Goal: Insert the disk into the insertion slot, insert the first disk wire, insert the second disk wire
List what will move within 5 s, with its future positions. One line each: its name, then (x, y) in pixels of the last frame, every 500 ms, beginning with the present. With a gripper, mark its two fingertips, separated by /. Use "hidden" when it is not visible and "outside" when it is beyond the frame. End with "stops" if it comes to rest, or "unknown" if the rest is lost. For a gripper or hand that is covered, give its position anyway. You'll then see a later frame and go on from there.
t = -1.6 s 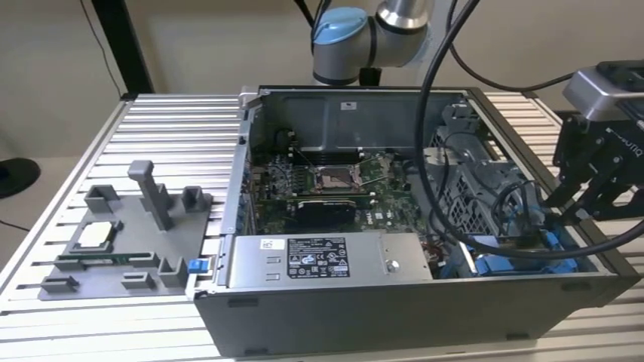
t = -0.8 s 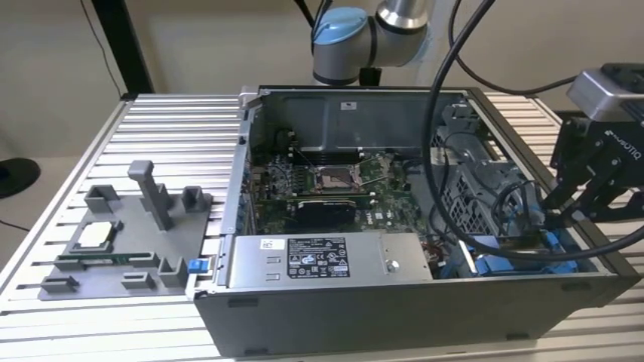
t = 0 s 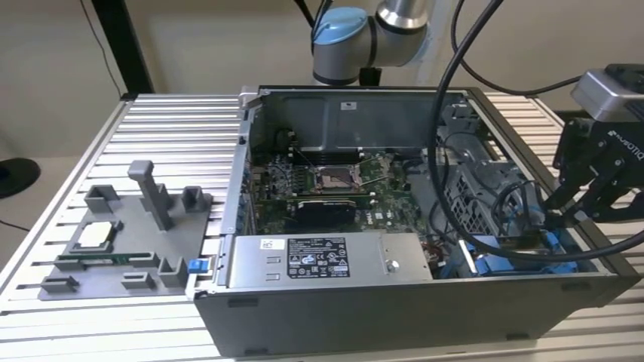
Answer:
black disk cable: (517, 201) (517, 201) (517, 200) (518, 197) (515, 195) (510, 195) (504, 197) (501, 198) stops
gripper: (543, 181)/(585, 239) (547, 190)/(578, 232) (556, 214)/(556, 214) (560, 208)/(560, 208) (553, 206)/(553, 206) (539, 207)/(539, 207) (528, 210)/(528, 210) (525, 211)/(525, 211) (525, 214)/(525, 214) (524, 218)/(524, 218) (523, 220)/(523, 220)

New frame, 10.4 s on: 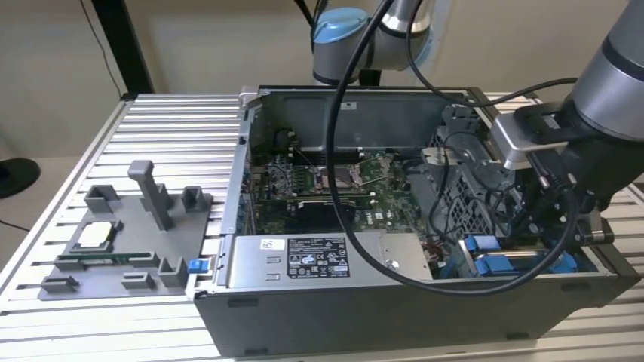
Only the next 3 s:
gripper: (522, 228)/(522, 228) (522, 228)/(522, 228) (521, 229)/(521, 229) (520, 230)/(520, 230) (518, 232)/(518, 232) (510, 193)/(545, 256) (518, 180)/(556, 244)

